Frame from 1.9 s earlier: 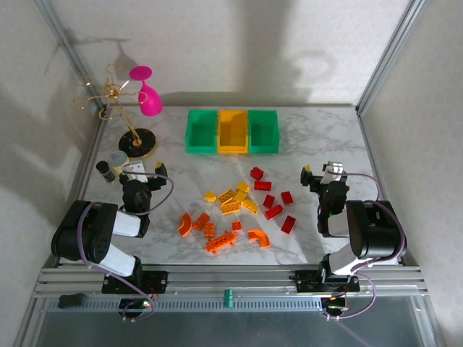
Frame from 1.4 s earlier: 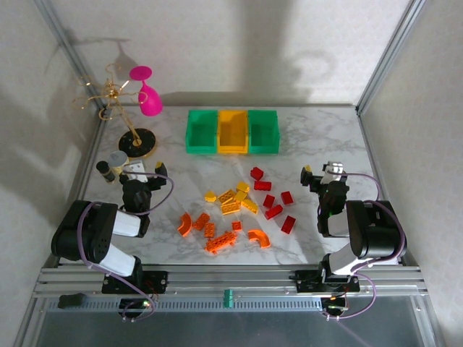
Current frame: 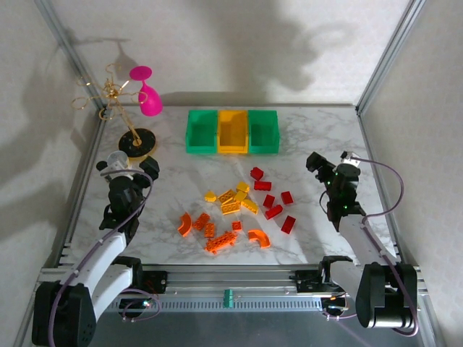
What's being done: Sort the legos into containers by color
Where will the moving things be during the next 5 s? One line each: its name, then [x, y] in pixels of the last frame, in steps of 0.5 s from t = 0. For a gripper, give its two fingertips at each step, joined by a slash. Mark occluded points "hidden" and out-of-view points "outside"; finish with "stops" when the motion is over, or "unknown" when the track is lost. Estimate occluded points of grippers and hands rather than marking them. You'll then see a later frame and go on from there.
small yellow square brick: [210, 196] [210, 196] hidden hidden hidden hidden hidden hidden hidden [199, 138] [199, 138]
robot's left gripper: [127, 170]/[147, 157] [164, 183]/[185, 175] [189, 195]/[211, 191] [198, 196]/[216, 192] [202, 196]/[211, 194] [203, 165]/[211, 164] [197, 132]/[206, 130] [197, 133]/[211, 130] [217, 174]/[232, 175] [215, 194]/[229, 197] [219, 195]/[232, 199]
robot's right gripper: [315, 155]/[335, 167] [276, 177]/[297, 185] [253, 195]/[275, 200] [251, 192]/[273, 196] [250, 191]/[272, 194] [249, 180]/[271, 183] [252, 163]/[274, 169] [253, 163]/[275, 168] [263, 179]/[285, 185] [263, 183]/[285, 189] [263, 184]/[284, 190]

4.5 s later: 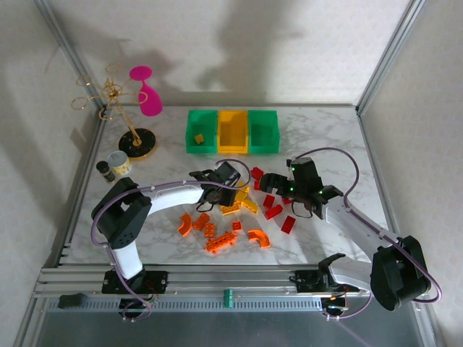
robot's left gripper: [215, 194]/[229, 197] [219, 195]/[232, 199] [223, 195]/[231, 198] [215, 174]/[222, 175] [200, 127]/[207, 126] [199, 125]/[210, 123] [197, 144]/[210, 142] [210, 198]/[224, 198] [219, 213]/[235, 212] [226, 212]/[242, 212] [233, 206]/[246, 206]
robot's right gripper: [263, 183]/[285, 189] [263, 184]/[284, 190] [262, 185]/[283, 191] [256, 179]/[277, 184] [249, 163]/[268, 168] [248, 161]/[268, 166] [253, 174]/[273, 179] [261, 194]/[281, 200] [265, 196]/[286, 203] [268, 194]/[289, 201] [272, 193]/[292, 201]

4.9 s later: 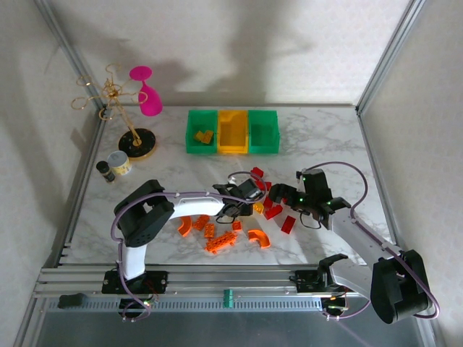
robot's left gripper: [233, 206]/[247, 206] [228, 206]/[240, 206] [227, 206]/[235, 206] [204, 168]/[211, 166] [198, 125]/[206, 123] [201, 135]/[214, 132] [228, 179]/[245, 179] [234, 194]/[254, 191] [236, 193]/[255, 191] [236, 195]/[251, 193] [235, 193]/[247, 192]
robot's right gripper: [272, 194]/[291, 202] [271, 193]/[291, 201] [269, 194]/[289, 201] [254, 184]/[273, 188] [249, 169]/[268, 175] [257, 168]/[276, 174] [280, 181]/[299, 191] stops

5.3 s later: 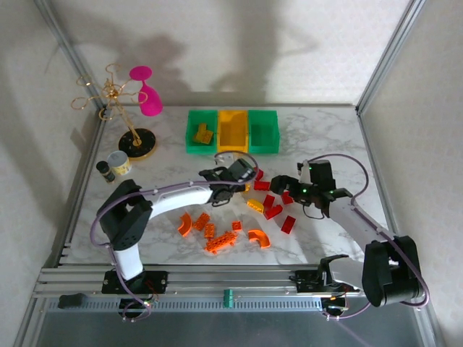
robot's left gripper: [225, 180]/[237, 178] [190, 130]/[201, 126] [193, 118]/[208, 113] [206, 142]/[225, 138] [229, 187]/[250, 184] [239, 199]/[261, 197] [244, 202]/[264, 200] [242, 204]/[255, 202] [246, 203]/[252, 202] [232, 176]/[237, 175] [203, 127]/[208, 126]
robot's right gripper: [271, 186]/[290, 194] [251, 173]/[269, 180] [250, 166]/[268, 173] [267, 170]/[285, 178] [278, 185]/[297, 195] [284, 183]/[302, 194] [285, 183]/[303, 194] [284, 183]/[301, 194] [282, 183]/[299, 193] [267, 184]/[283, 192] [260, 177]/[276, 185]

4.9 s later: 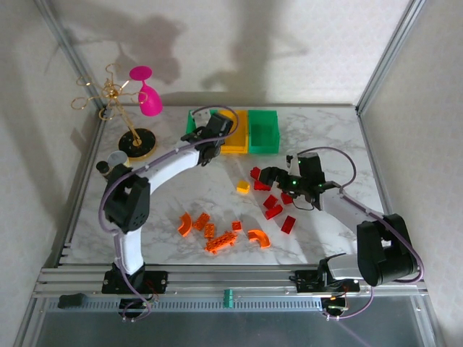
small yellow brick: [243, 187] [243, 187] [243, 187] hidden hidden hidden hidden hidden hidden hidden [208, 132]
robot's left gripper: [203, 133]/[208, 132] [198, 120]/[210, 118] [213, 142]/[232, 141] [228, 179]/[248, 182] [234, 185]/[252, 188] [235, 183]/[245, 185] [213, 156]/[223, 155] [197, 122]/[206, 119] [193, 124]/[209, 120] [195, 173]/[218, 169] [195, 206]/[218, 204]
robot's right gripper: [260, 178]/[276, 186] [259, 169]/[276, 177] [267, 173]/[284, 182] [274, 177]/[291, 187] [275, 178]/[292, 188] [275, 178]/[292, 188] [261, 180]/[279, 187] [250, 176]/[268, 182] [252, 178]/[272, 182] [252, 203]/[277, 204] [256, 241]/[279, 238]

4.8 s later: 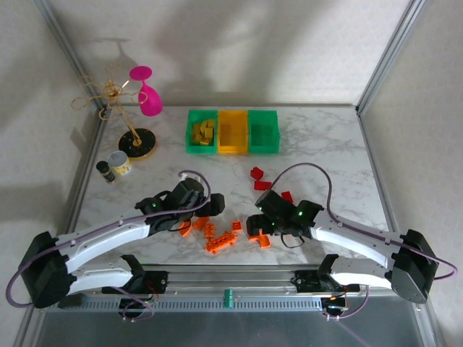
curved orange brick: [260, 237] [259, 237] [258, 237] hidden [239, 160] [238, 137] stops
robot's left gripper: [195, 201]/[220, 199] [194, 209]/[217, 207] [193, 209]/[216, 206] [191, 208]/[214, 204] [182, 187]/[206, 182] [170, 177]/[195, 170] [172, 177]/[196, 170] [170, 196]/[193, 189] [173, 209]/[195, 202] stops
robot's right gripper: [253, 227]/[277, 225] [259, 245]/[277, 243] [260, 243]/[271, 241] [259, 238]/[266, 236] [243, 181]/[252, 180] [236, 137]/[245, 137] [230, 134]/[244, 133] [225, 183]/[243, 179] [229, 220]/[247, 217] [232, 226]/[245, 224] [235, 224]/[242, 223]

